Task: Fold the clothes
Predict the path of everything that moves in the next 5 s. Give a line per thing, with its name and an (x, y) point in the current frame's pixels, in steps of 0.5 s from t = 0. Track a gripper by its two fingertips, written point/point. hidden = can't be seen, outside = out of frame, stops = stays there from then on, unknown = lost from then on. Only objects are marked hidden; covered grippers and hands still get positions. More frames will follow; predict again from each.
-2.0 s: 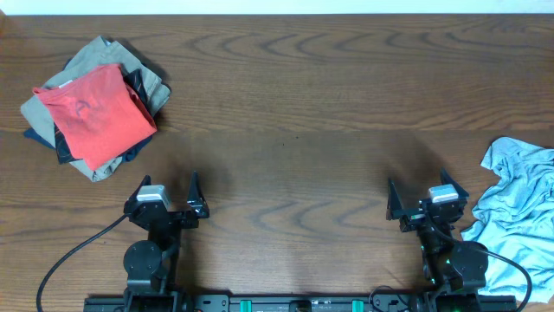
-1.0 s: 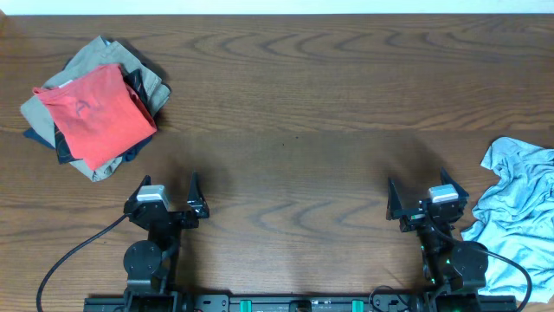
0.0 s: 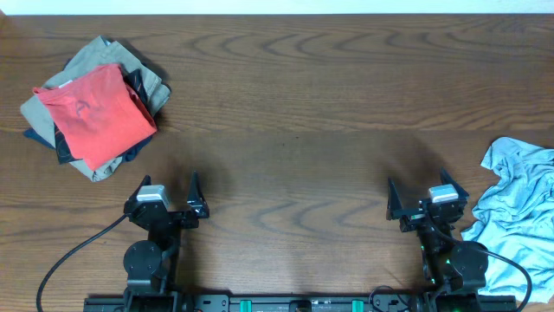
robot's left gripper: (150, 178)/(194, 175) (150, 178)/(194, 175) (150, 178)/(194, 175) (150, 178)/(194, 175) (150, 178)/(194, 175) (150, 178)/(194, 175) (150, 178)/(194, 175) (151, 180)/(194, 176) (157, 164)/(200, 159) (158, 169)/(202, 162) (159, 170)/(203, 163)
robot's right gripper: (390, 179)/(437, 170) (390, 179)/(437, 170) (390, 179)/(437, 170) (390, 179)/(437, 170) (390, 179)/(437, 170) (390, 179)/(437, 170) (390, 179)/(437, 170) (390, 179)/(436, 171) (396, 171)/(444, 166) (401, 154)/(446, 154) (469, 184)/(504, 207)

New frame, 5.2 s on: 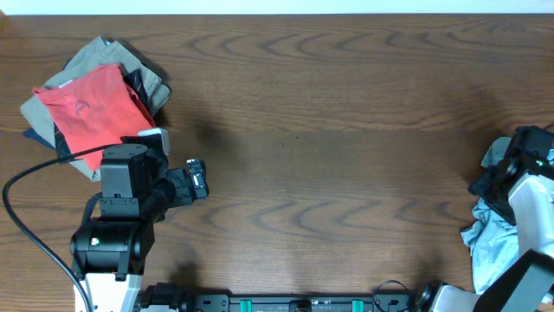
light blue t-shirt: (519, 218) (519, 218) (466, 195) (411, 172) (409, 172) (409, 172) (409, 172) (409, 172) (401, 165) (386, 152) (383, 149)
robot's left gripper: (159, 170)/(203, 163) (160, 170)/(203, 163) (159, 169)/(203, 162) (164, 165)/(206, 158) (216, 170)/(251, 167) (273, 146)/(302, 151) (290, 136)/(316, 136) (302, 130)/(316, 130) (297, 120)/(298, 120) (199, 49)/(224, 39) (259, 145)/(291, 135)
robot's right gripper: (485, 194)/(509, 213) (485, 220)/(485, 220) (415, 160)/(415, 160) (336, 141)/(369, 138) (405, 152)/(446, 162) (415, 162)/(457, 176) (415, 168)/(456, 182) stops

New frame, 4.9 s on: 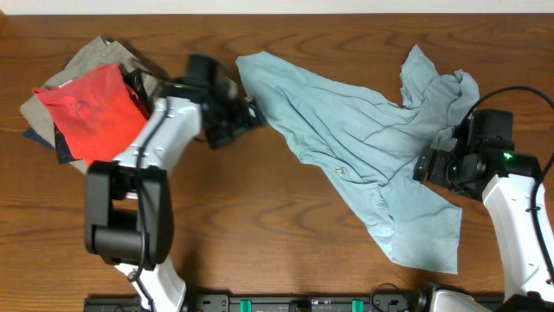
light blue t-shirt: (383, 149) (383, 149) (367, 142) (312, 124) (309, 124) (304, 124) (300, 125) (295, 126) (294, 126) stops
robot's left gripper: (241, 138)/(272, 124) (299, 156)/(330, 148) (270, 151)/(271, 150) (191, 143)/(220, 120) (250, 191)/(286, 183) (276, 204)/(304, 198) (278, 203)/(278, 202) (230, 186)/(231, 186) (214, 208)/(236, 199) (235, 196)/(246, 192) (221, 210)/(221, 210)

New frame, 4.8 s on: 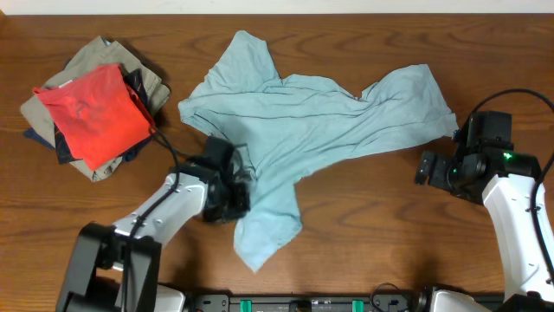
light blue t-shirt: (294, 127) (288, 131) (282, 135) (282, 135) (284, 137) (288, 138) (297, 130) (310, 138) (321, 133) (329, 103) (336, 72)
robot's left gripper: (243, 215)/(244, 215) (204, 204)/(205, 204) (204, 204)/(205, 204) (204, 204)/(205, 204) (204, 204)/(205, 204) (206, 204)/(207, 203) (181, 132)/(182, 132) (147, 91)/(148, 91) (175, 37)/(176, 37) outside (189, 70)/(190, 70)
robot's right gripper: (418, 172)/(461, 187) (419, 160)/(458, 178) (416, 154)/(443, 168) (424, 155)/(440, 163) (432, 161)/(435, 163) (457, 163)/(457, 163) (509, 138)/(509, 138) outside (523, 56)/(523, 56) outside (552, 67)/(552, 67)

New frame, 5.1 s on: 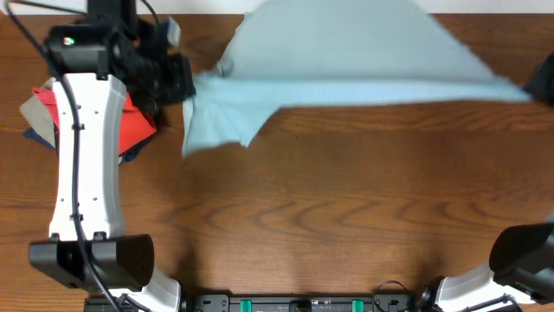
light blue t-shirt: (338, 66) (325, 114) (325, 140) (327, 124) stops
robot's left gripper: (193, 93)/(193, 93) (203, 185)/(204, 185) (200, 219)/(201, 219) (200, 150)/(202, 150) (202, 121)/(205, 120) (193, 154)/(214, 146) (191, 166)/(215, 157) (197, 168)/(214, 162) (211, 176)/(212, 176) (222, 107)/(222, 106) (209, 85)/(221, 80)
robot's right gripper: (535, 93)/(535, 93) (479, 182)/(479, 182) (478, 213)/(478, 213) (480, 165)/(480, 165) (478, 133)/(479, 134) (463, 148)/(481, 159) (453, 181)/(463, 187) stops

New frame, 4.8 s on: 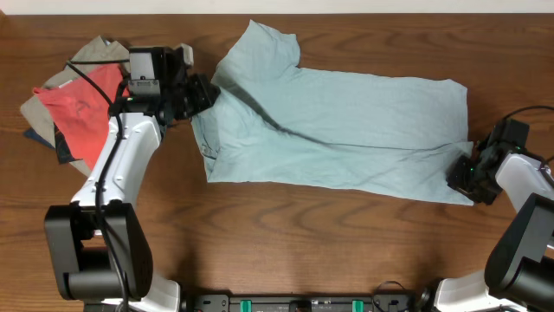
light blue t-shirt: (327, 124) (327, 124) (327, 124) (327, 125) (327, 130) (324, 145) (322, 157) stops
robot's left gripper: (217, 87)/(217, 87) (204, 132)/(219, 123) (213, 164)/(229, 156) (218, 170)/(231, 165) (219, 175)/(220, 174) (214, 218)/(215, 217) (200, 167)/(220, 160) (207, 99)/(230, 95) (217, 88)/(238, 87) (235, 92)/(250, 92) (243, 95)/(244, 95)
robot's right gripper: (452, 183)/(462, 190) (452, 183)/(463, 190) (447, 185)/(466, 197) (457, 190)/(475, 202) (466, 203)/(466, 203) (474, 211)/(475, 212) (487, 159)/(510, 178) (466, 149)/(493, 167) (459, 151)/(487, 168) (458, 151)/(486, 168) (460, 147)/(487, 164)

